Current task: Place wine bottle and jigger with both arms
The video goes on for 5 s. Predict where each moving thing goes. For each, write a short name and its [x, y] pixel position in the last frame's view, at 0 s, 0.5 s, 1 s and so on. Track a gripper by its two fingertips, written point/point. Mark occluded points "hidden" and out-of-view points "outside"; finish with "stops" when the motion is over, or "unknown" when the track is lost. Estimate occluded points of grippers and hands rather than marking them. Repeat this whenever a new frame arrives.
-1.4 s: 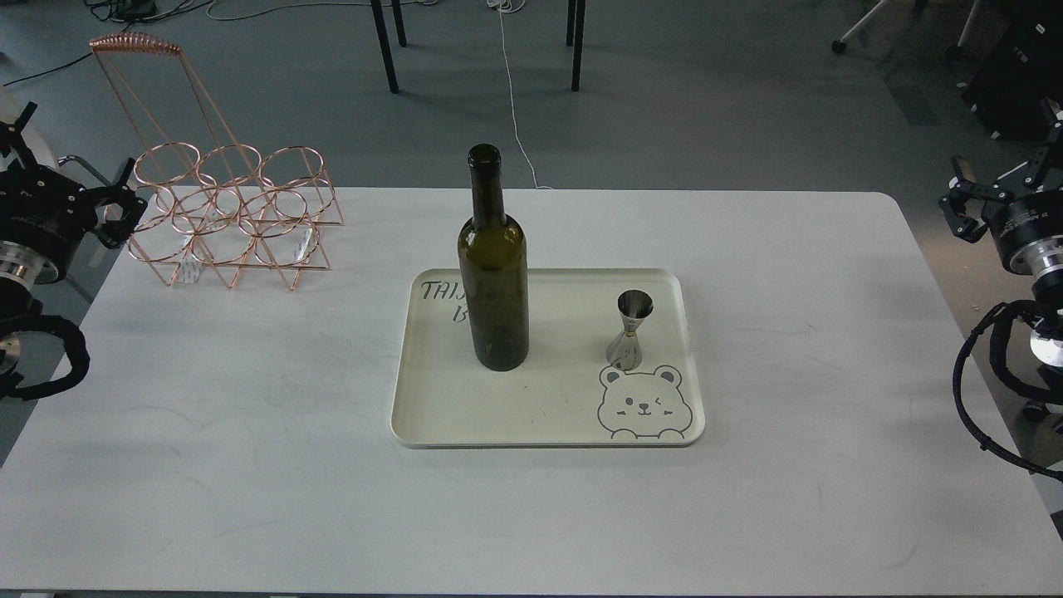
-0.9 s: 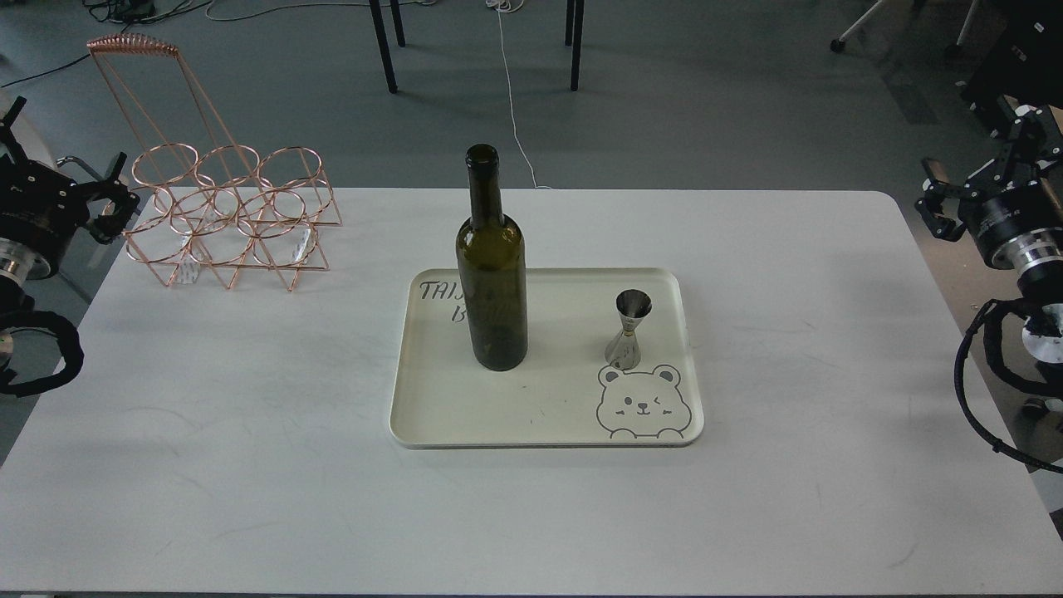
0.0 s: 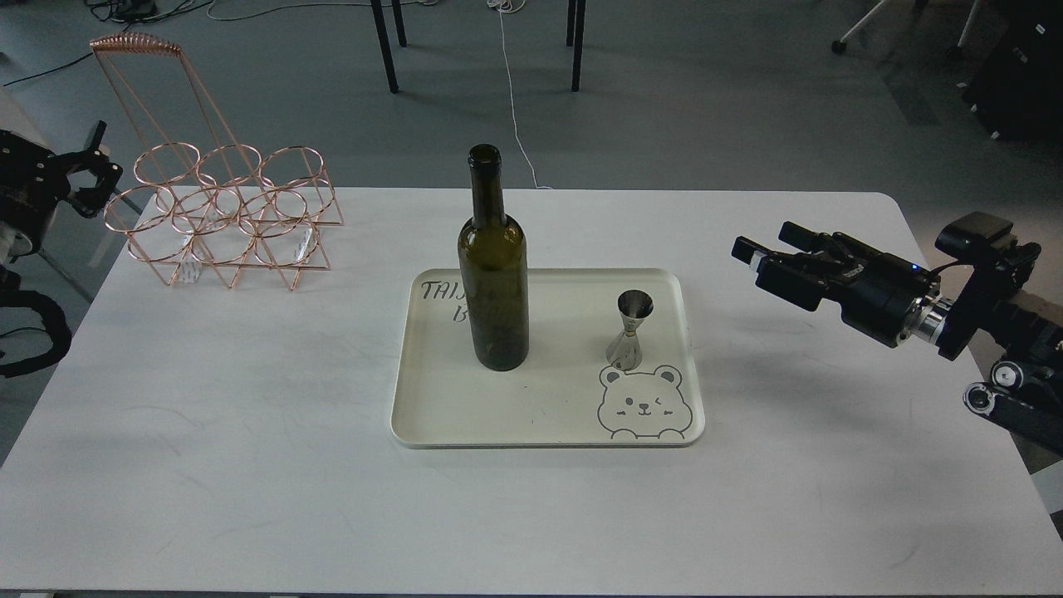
steel jigger: [630, 329] [630, 329] [630, 329] [630, 329] [658, 319] [790, 293] [837, 322] [813, 327] stops
robot's left gripper: outside/[90, 120] outside/[92, 120] outside/[89, 120] outside/[75, 117] outside/[66, 109] outside/[54, 106] outside/[62, 101] outside/[62, 90] outside/[58, 80] outside/[41, 48] [226, 20]/[219, 76]
robot's right gripper: [737, 245]/[779, 232] [679, 346]/[716, 316] [625, 341]/[651, 316] [605, 324]/[614, 315] [625, 309]/[628, 307] [774, 259]/[778, 256] [810, 299]/[822, 294] [793, 313]/[816, 304] [830, 324]/[873, 308] [933, 135]/[981, 149] [990, 6]/[980, 71]

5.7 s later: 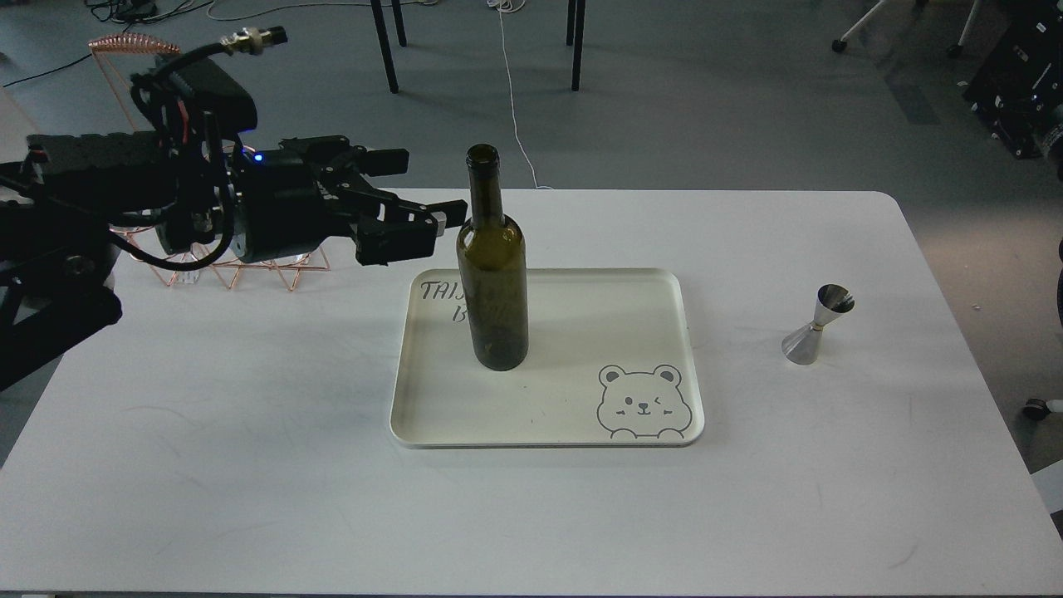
dark green wine bottle: [493, 269] [494, 267] [495, 264] [464, 208] [319, 134] [230, 104] [239, 127] [248, 151] [254, 169] [254, 176] [254, 183]
robot's left gripper: [477, 209]/[424, 162] [532, 200]/[481, 159] [524, 177]/[511, 168] [477, 75]/[468, 70] outside outside outside [237, 30]/[221, 26] [249, 64]/[196, 56] outside/[115, 4] outside/[59, 61]
robot's right gripper: outside/[1000, 67] outside/[998, 67] outside/[1002, 67] outside/[1004, 65] outside/[1003, 61] outside/[1005, 61] outside/[1005, 62] outside/[1003, 64] outside/[1003, 64] outside/[1016, 66] outside/[1033, 97]

